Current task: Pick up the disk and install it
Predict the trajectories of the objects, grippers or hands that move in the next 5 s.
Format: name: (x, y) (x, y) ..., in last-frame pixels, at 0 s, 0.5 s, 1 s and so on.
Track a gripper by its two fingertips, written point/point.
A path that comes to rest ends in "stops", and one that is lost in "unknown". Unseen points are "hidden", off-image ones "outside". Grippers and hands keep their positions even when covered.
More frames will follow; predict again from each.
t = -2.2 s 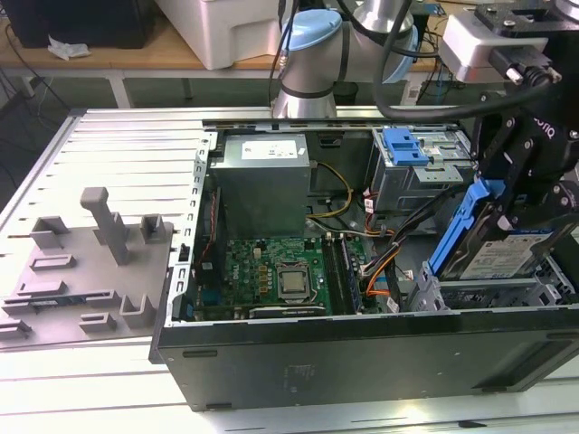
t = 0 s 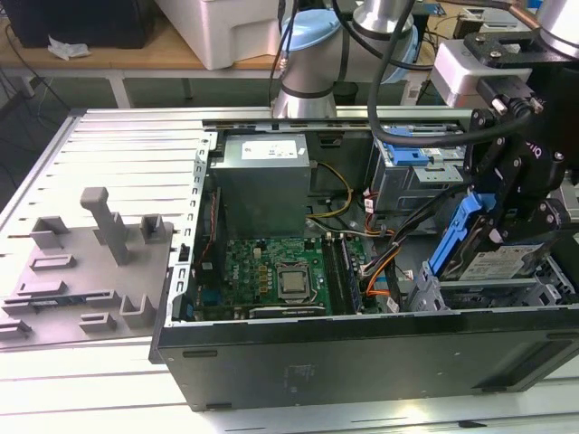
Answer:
hard drive in blue caddy: (495, 248) (494, 249) (493, 250) (492, 252) (491, 253) (482, 267) (469, 286) stops

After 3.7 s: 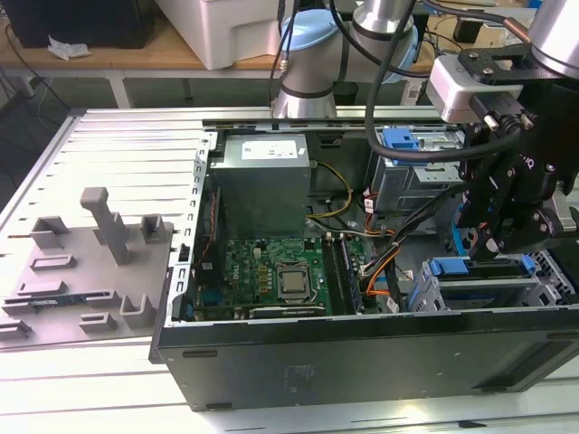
gripper: (467, 227)/(481, 254) (467, 227)/(481, 255) (478, 223)/(490, 250) (480, 212)/(493, 236) (483, 211)/(496, 234) (486, 213)/(502, 234) (509, 209)/(525, 229) (519, 208)/(536, 228) (517, 208)/(534, 228) (517, 199)/(535, 220) (521, 197)/(539, 217)

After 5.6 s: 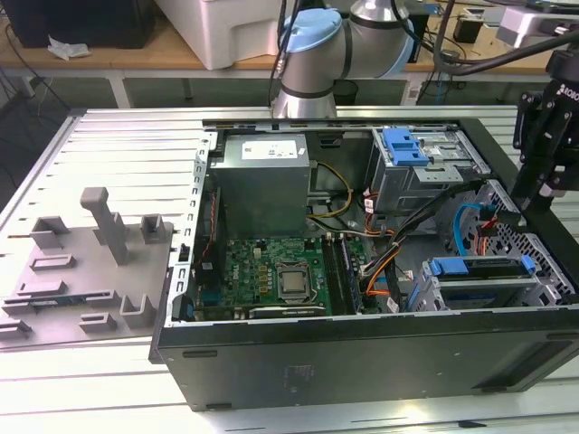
gripper: (517, 194)/(533, 212) (518, 199)/(529, 213) (509, 196)/(519, 209) (506, 194)/(515, 206) (510, 199)/(520, 210) (507, 201)/(517, 212) (506, 204)/(515, 215) stops

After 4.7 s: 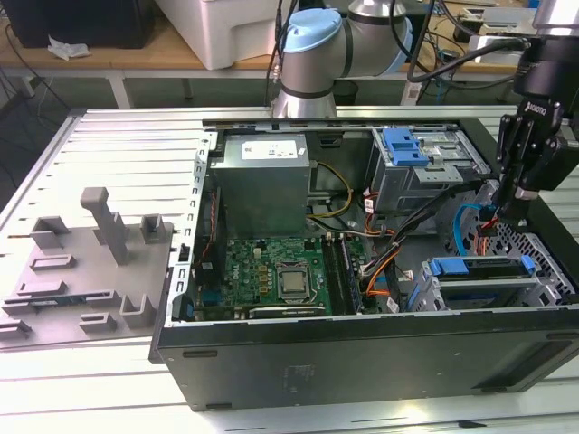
gripper: (503, 206)/(512, 216) (504, 207)/(512, 216) (505, 207)/(513, 217) (505, 208)/(513, 218) (505, 209)/(513, 218) (505, 210)/(513, 219) (507, 213)/(509, 216) (506, 214)/(509, 216) (503, 214)/(505, 216) (499, 214)/(501, 217) (498, 216)/(500, 219)

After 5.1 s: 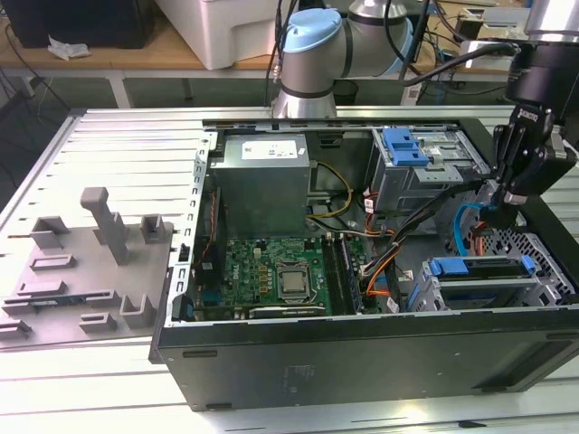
black power connector with colored wires: (498, 221) (501, 223) (504, 225) (504, 228) (504, 231) (503, 234) (502, 236) stops
gripper: (499, 217)/(501, 220) (502, 219)/(504, 222) (504, 221)/(507, 223) (504, 223)/(506, 226) (502, 227)/(505, 230) (502, 229)/(505, 233) (501, 232)/(504, 235) stops

